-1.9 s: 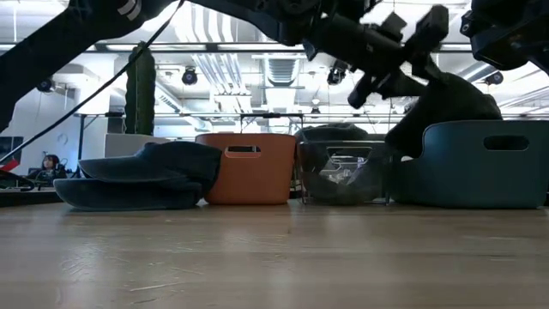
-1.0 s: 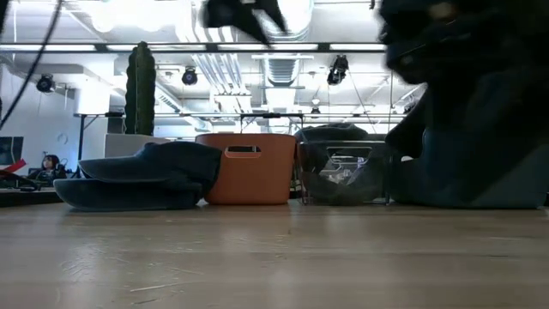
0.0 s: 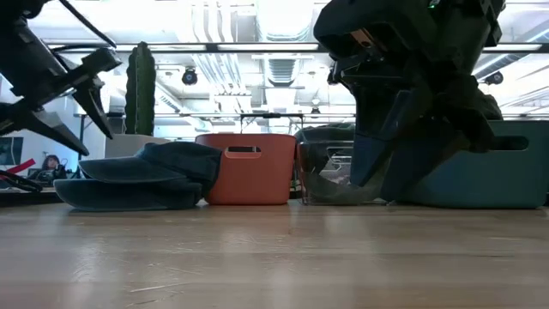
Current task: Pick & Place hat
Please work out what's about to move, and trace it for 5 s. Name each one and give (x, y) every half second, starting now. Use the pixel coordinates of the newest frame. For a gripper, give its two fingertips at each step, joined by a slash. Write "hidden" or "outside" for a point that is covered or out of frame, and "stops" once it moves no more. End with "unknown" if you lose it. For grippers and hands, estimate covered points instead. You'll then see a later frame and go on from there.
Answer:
blue denim cap: (152, 166) (152, 166) (166, 165) (178, 123) (190, 82) (209, 101) (229, 132) (245, 156) hidden hidden hidden
robot's left gripper: (91, 145)/(112, 132) (75, 158)/(97, 147) (118, 158)/(132, 140) (135, 142)/(137, 139) (170, 38)/(170, 38) outside (253, 92)/(253, 92) (239, 133)/(241, 135) (230, 67)/(239, 67) (134, 83)/(150, 74) (39, 150)/(66, 142)
robot's right gripper: (357, 184)/(383, 198) (362, 198)/(388, 210) (363, 198)/(390, 211) (365, 199)/(392, 212) (365, 199)/(391, 212) (363, 195)/(389, 208) (371, 191)/(401, 208) (386, 194)/(417, 211) (387, 195)/(417, 211) (383, 197)/(410, 212) (378, 198)/(403, 212)

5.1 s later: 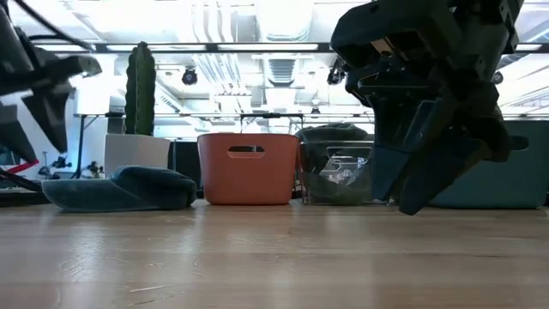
blue denim cap: (120, 189) (139, 186) (151, 184) (158, 174) (195, 124) (232, 74) (246, 127) (247, 141) (246, 156) stops
robot's left gripper: (38, 156)/(64, 149) (53, 184)/(76, 175) (97, 191)/(111, 175) (113, 168)/(119, 158) (162, 36)/(162, 36) (226, 10)/(226, 10) (240, 137)/(241, 138) (238, 102)/(242, 106) (213, 9)/(217, 4) outside (153, 6)/outside
robot's right gripper: (378, 198)/(403, 212) (377, 197)/(402, 212) (389, 201)/(414, 216) (392, 202)/(418, 217) (392, 202)/(418, 217) (384, 201)/(410, 215) (383, 200)/(412, 215) (385, 200)/(412, 215) (374, 176)/(396, 193) outside/(339, 3) outside

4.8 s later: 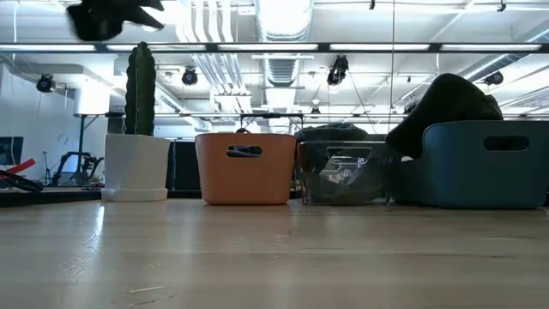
robot's left gripper: (161, 21)/(163, 9) outside (132, 15)/(121, 1) (146, 77)/(141, 67) (144, 89)/(139, 79) stops
robot's right gripper: outside outside outside outside/(441, 13) (459, 21)/(438, 45) (459, 29)/(438, 52) stops

